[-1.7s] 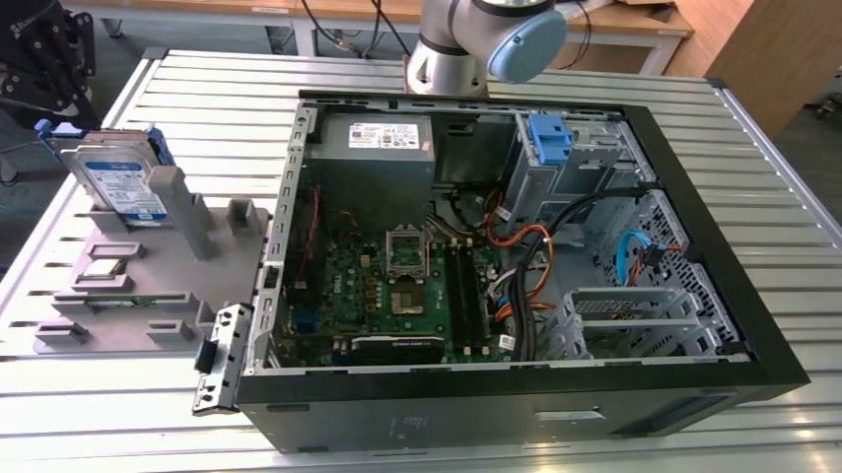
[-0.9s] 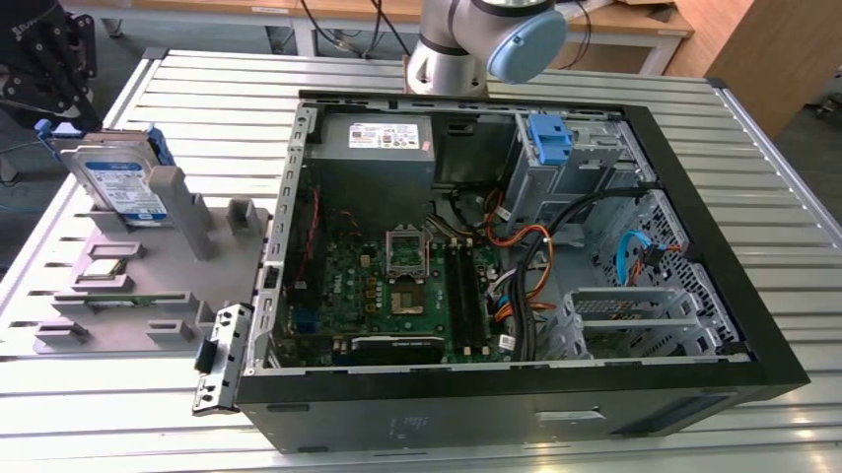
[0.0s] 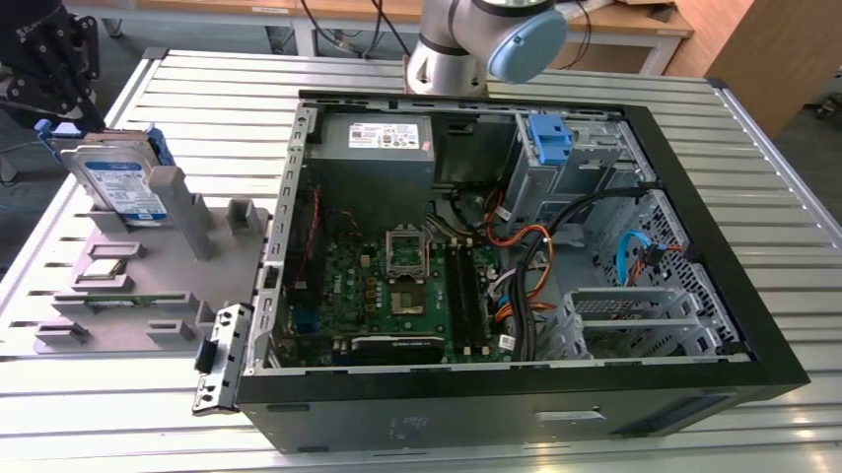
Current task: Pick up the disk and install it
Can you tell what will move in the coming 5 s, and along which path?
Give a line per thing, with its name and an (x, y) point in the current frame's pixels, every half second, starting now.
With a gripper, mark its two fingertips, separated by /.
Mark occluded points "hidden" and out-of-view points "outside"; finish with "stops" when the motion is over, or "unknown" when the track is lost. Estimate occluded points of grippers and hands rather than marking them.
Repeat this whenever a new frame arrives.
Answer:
gripper: (98, 139)/(98, 140) (98, 139)/(98, 140) (98, 139)/(98, 140) (102, 134)/(94, 145) (107, 127)/(88, 151) (108, 125)/(86, 153) (110, 128)/(88, 156) (112, 132)/(91, 160) stops

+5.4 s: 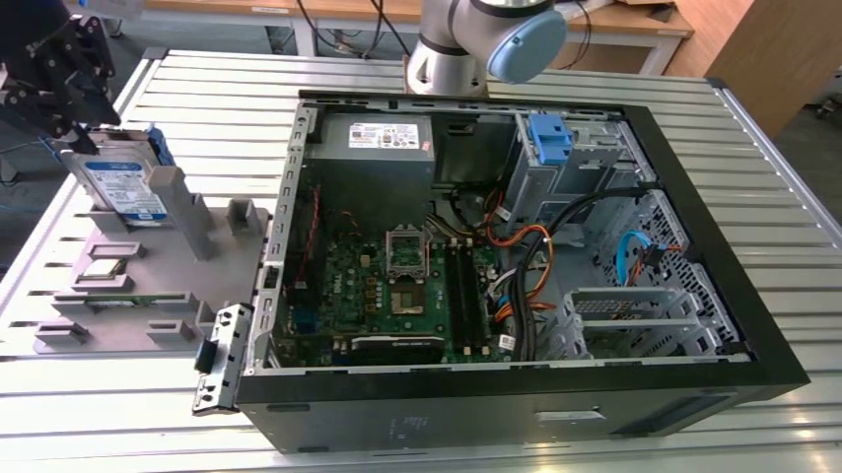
gripper: (114, 134)/(93, 162) (114, 136)/(93, 164) (115, 139)/(94, 167) (117, 142)/(96, 170) (118, 144)/(98, 172) (121, 145)/(101, 172) stops

